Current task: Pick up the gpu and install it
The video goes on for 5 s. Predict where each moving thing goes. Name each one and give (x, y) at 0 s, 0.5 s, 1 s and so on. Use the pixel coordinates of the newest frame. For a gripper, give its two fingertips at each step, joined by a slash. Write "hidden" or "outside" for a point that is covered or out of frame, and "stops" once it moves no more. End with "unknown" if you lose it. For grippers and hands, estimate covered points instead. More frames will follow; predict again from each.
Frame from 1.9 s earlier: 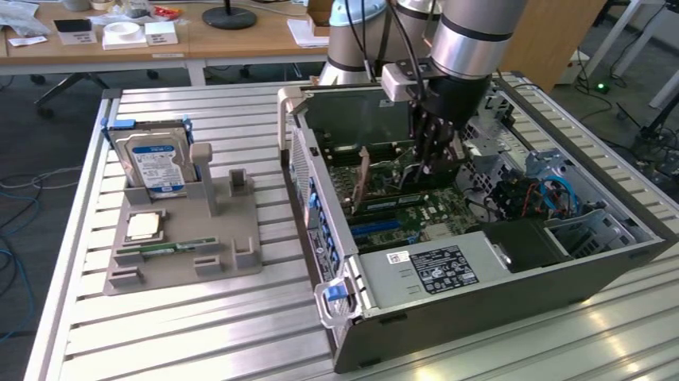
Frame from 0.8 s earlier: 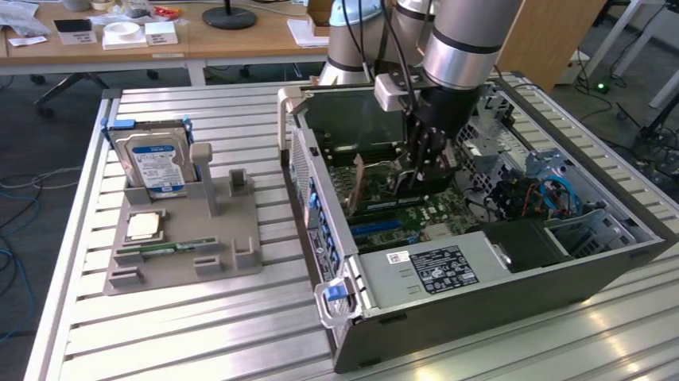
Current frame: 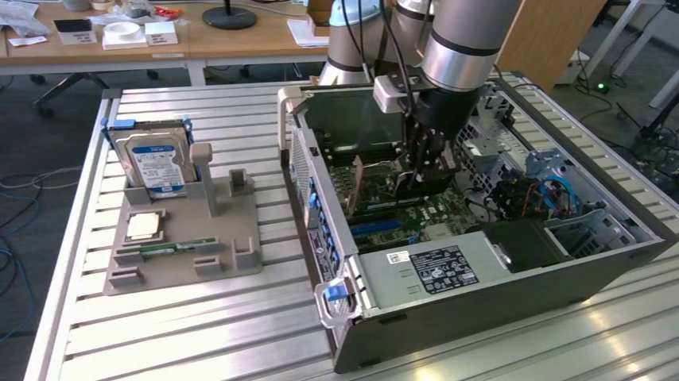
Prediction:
graphics card: (401, 186) (401, 187) (401, 188) (400, 188) (400, 189) (399, 189) (398, 192) (396, 194) (395, 196) (392, 198) (390, 201)
robot gripper: (416, 183)/(414, 177) (416, 184)/(414, 177) (416, 184)/(414, 178) (415, 185)/(413, 179) (415, 186)/(413, 179) (415, 186)/(413, 180) (413, 188)/(411, 182) (411, 191)/(409, 184) (410, 193)/(407, 186) (407, 195)/(405, 189) (404, 197)/(402, 191)

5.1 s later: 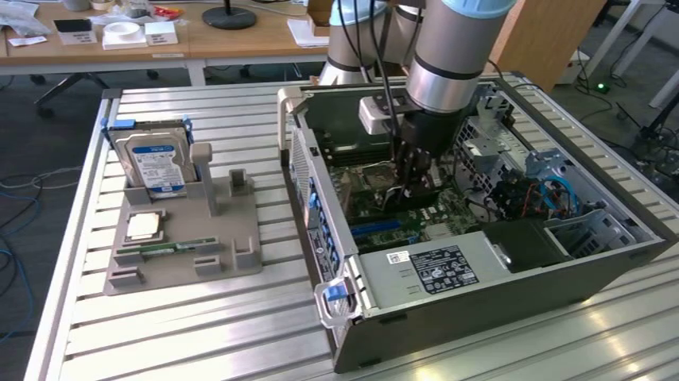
graphics card: (389, 201) (388, 202) (387, 203) (386, 203) (385, 203) (384, 204) (382, 205) (380, 206) stops
robot gripper: (403, 198)/(401, 192) (402, 199)/(400, 193) (401, 200)/(398, 194) (400, 201)/(398, 195) (399, 201)/(397, 195) (398, 202)/(396, 195) (396, 203)/(394, 196) (395, 204)/(393, 197) stops

